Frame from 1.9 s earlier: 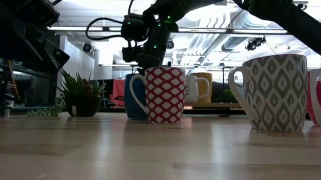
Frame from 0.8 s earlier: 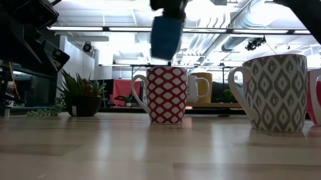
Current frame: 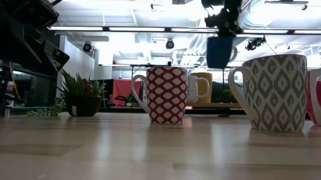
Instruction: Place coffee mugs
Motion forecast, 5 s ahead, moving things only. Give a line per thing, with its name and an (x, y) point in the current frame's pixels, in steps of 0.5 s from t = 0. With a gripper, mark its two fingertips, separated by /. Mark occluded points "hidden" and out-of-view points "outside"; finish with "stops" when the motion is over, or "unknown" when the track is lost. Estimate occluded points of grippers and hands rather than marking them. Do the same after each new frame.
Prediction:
blue mug with white handle: (221, 52) (230, 81) (226, 78) (227, 79) (225, 82) (223, 86) (222, 87) (220, 87) (216, 87) stops
robot's right gripper: (222, 53)/(222, 53) (234, 81)/(234, 81) (232, 79)/(232, 79) (234, 79)/(234, 79) (229, 83)/(229, 83) (228, 88)/(228, 88) (228, 88)/(228, 88) (222, 88)/(225, 88) (216, 82)/(219, 83) (224, 67)/(226, 67) (233, 76)/(236, 76)

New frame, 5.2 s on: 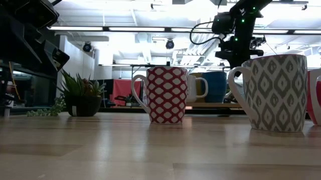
robot's left gripper: (56, 62)/(43, 56) (56, 62)/(43, 56) (56, 62)/(43, 56) (56, 62)/(43, 56) (56, 62)/(43, 56) (56, 62)/(43, 56) (56, 62)/(43, 56) (56, 62)/(43, 56) (56, 62)/(43, 56) (57, 59)/(44, 52) (69, 37)/(57, 27)
robot's right gripper: (234, 77)/(237, 76) (233, 78)/(236, 78) (228, 83)/(231, 82) (230, 84)/(233, 84) (228, 83)/(230, 84) (226, 83)/(229, 83) (221, 82)/(224, 82) (218, 80)/(221, 81) (223, 80)/(225, 81) (206, 68)/(207, 69) (207, 43)/(205, 45)

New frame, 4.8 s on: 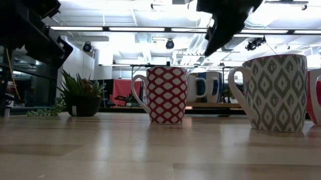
red and white lattice-patterned mug: (164, 95) (164, 95) (164, 95) (164, 95) (164, 95) (164, 95) (164, 95) (164, 95) (167, 95) (181, 96) (195, 96)
robot's left gripper: (63, 42)/(50, 33) (81, 28)/(73, 18) (97, 21)/(92, 11) outside (164, 14)/(165, 10) (136, 50)/(134, 46) (126, 72)/(124, 70) (132, 83)/(131, 83) (148, 78)/(148, 78) (164, 72)/(164, 72) (182, 85)/(182, 85)
robot's right gripper: (208, 54)/(206, 56) (226, 54)/(223, 56) (263, 12)/(257, 16) outside/(274, 3) (278, 9)/(271, 13) (279, 16)/(272, 19) stops

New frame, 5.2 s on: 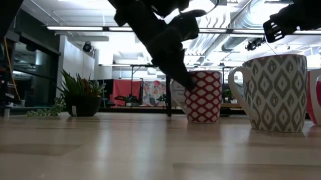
red and white lattice-patterned mug: (201, 96) (203, 96) (203, 96) (203, 97) (205, 97) (213, 97) (222, 97) stops
robot's left gripper: (194, 80)/(194, 80) (180, 89)/(180, 89) (182, 88)/(182, 88) (186, 92)/(186, 92) (193, 88)/(193, 88) (198, 83)/(198, 83) (209, 73)/(209, 73) (212, 60)/(212, 60) (142, 32)/(142, 32) (80, 68)/(80, 68) (107, 54)/(107, 54)
robot's right gripper: (279, 14)/(272, 18) (279, 14)/(273, 18) (280, 15)/(273, 19) (280, 15)/(273, 19) (280, 15)/(273, 19) (280, 15)/(273, 19) (280, 15)/(273, 19) (278, 16)/(272, 19) (262, 25)/(258, 28) (261, 28)/(257, 31) (237, 37)/(237, 38)

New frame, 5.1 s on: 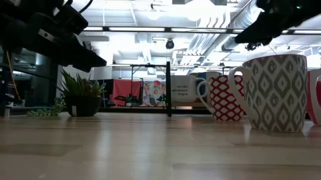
red and white lattice-patterned mug: (225, 98) (225, 98) (225, 98) (225, 98) (226, 97) (227, 91) (218, 65) (217, 42) (223, 55) (231, 77) (232, 82)
robot's left gripper: (108, 55)/(108, 55) (109, 56)/(109, 56) (109, 57)/(109, 57) (108, 59)/(108, 59) (108, 60)/(108, 60) (107, 62)/(107, 62) (105, 66)/(105, 66) (102, 71)/(102, 71) stops
robot's right gripper: (235, 40)/(235, 42) (232, 57)/(231, 59) (223, 75)/(221, 78) (223, 88)/(221, 89) (224, 102)/(223, 103) (224, 103)/(224, 103) (213, 68)/(213, 68) (214, 38)/(214, 38) (233, 61)/(233, 61) (236, 79)/(236, 79) (237, 83)/(237, 83)

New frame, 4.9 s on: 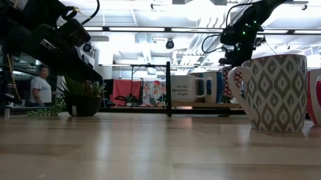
red and white lattice-patterned mug: (233, 82) (230, 82) (230, 85) (231, 87) (231, 87) (230, 87) stops
robot's right gripper: (237, 83)/(237, 83) (235, 83)/(235, 83) (235, 85)/(235, 85) (237, 87)/(237, 87) (237, 88)/(237, 88) (236, 88)/(236, 88) (236, 88)/(237, 88) (231, 86)/(235, 86) (228, 85)/(232, 86) (228, 76)/(231, 76) (237, 60)/(240, 61)

